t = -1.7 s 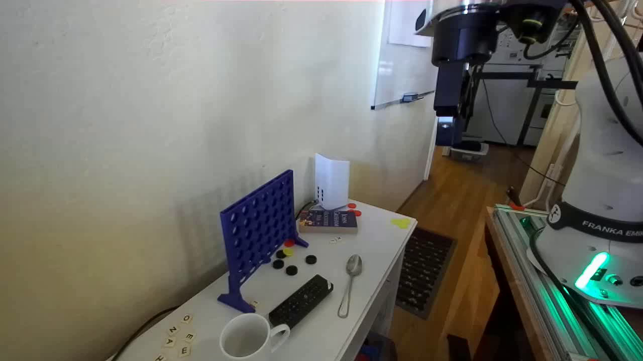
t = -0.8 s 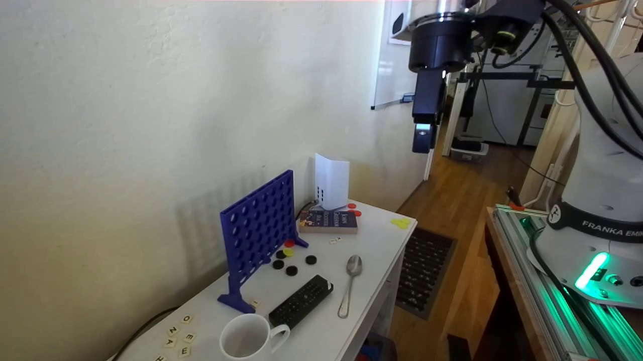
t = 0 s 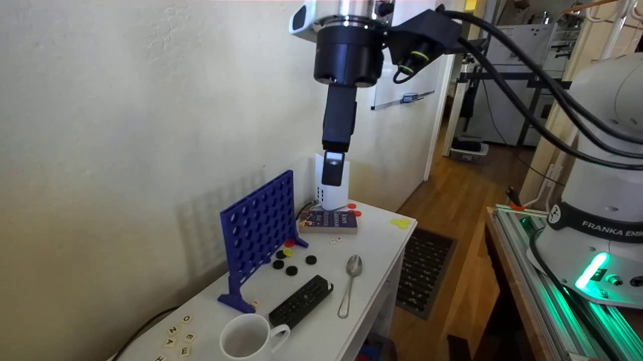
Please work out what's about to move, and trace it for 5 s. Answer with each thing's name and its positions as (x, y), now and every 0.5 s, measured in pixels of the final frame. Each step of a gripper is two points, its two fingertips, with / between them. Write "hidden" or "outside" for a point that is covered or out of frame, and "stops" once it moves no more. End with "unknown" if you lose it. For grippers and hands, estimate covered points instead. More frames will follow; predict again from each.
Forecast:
gripper: (335, 168)/(331, 181) (275, 183)/(272, 211) (229, 231)/(226, 274) (211, 285)/(208, 342) (209, 281)/(206, 337) (211, 315)/outside outside outside outside outside outside

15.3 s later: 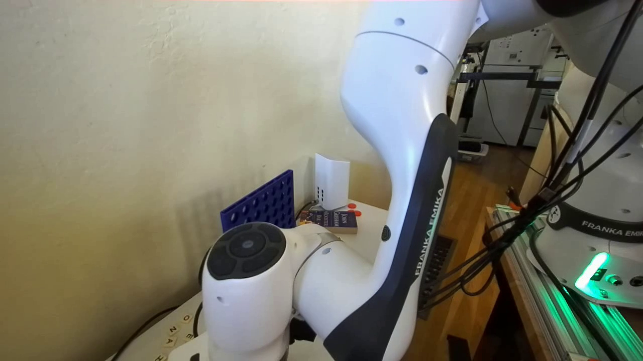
gripper: outside outside outside outside (230, 322)/(237, 330) (275, 274)/(278, 282) (278, 277)/(280, 284) (299, 239)/(299, 244) (329, 227)/(327, 230) (335, 229)/(331, 232) (333, 232)/(329, 235)

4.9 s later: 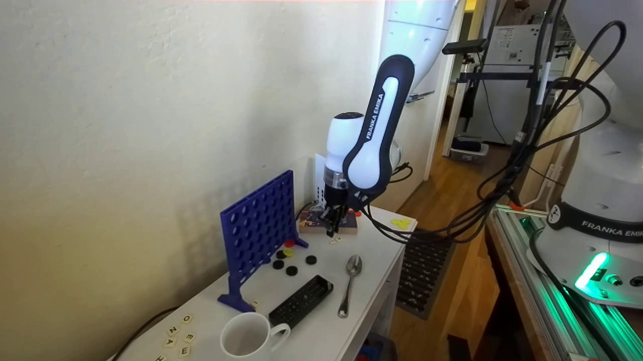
gripper: (334, 232)/(330, 235) (329, 235)/(324, 238) (328, 237)/(324, 239) (327, 235)/(323, 238) (329, 237)/(324, 239) (330, 240)/(325, 243) (339, 244)/(334, 247) (341, 240)/(336, 242) (341, 237)/(336, 239) (343, 237)/(337, 239) (341, 242)/(336, 243)

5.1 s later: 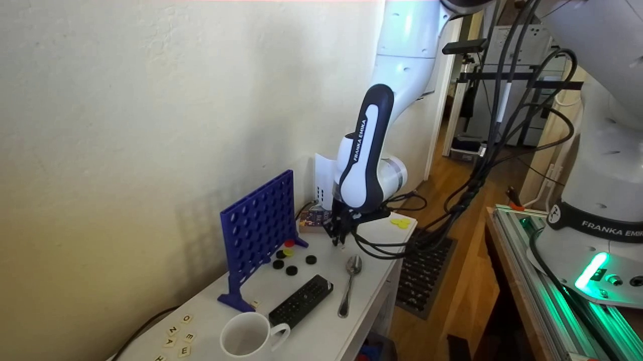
small letter tile: (342, 247) (342, 247) (342, 247) (342, 247) (342, 247) (342, 247) (342, 247) (338, 247) (332, 249) (327, 254) (327, 254)
gripper: (340, 242)/(335, 244) (339, 241)/(333, 242) (343, 235)/(337, 236) (345, 235)/(339, 236) (348, 236)/(342, 237) (346, 236)/(340, 236) (341, 236)/(335, 236) (336, 241)/(330, 241) (331, 246)/(325, 246) (323, 247)/(316, 247) (335, 239)/(329, 239)

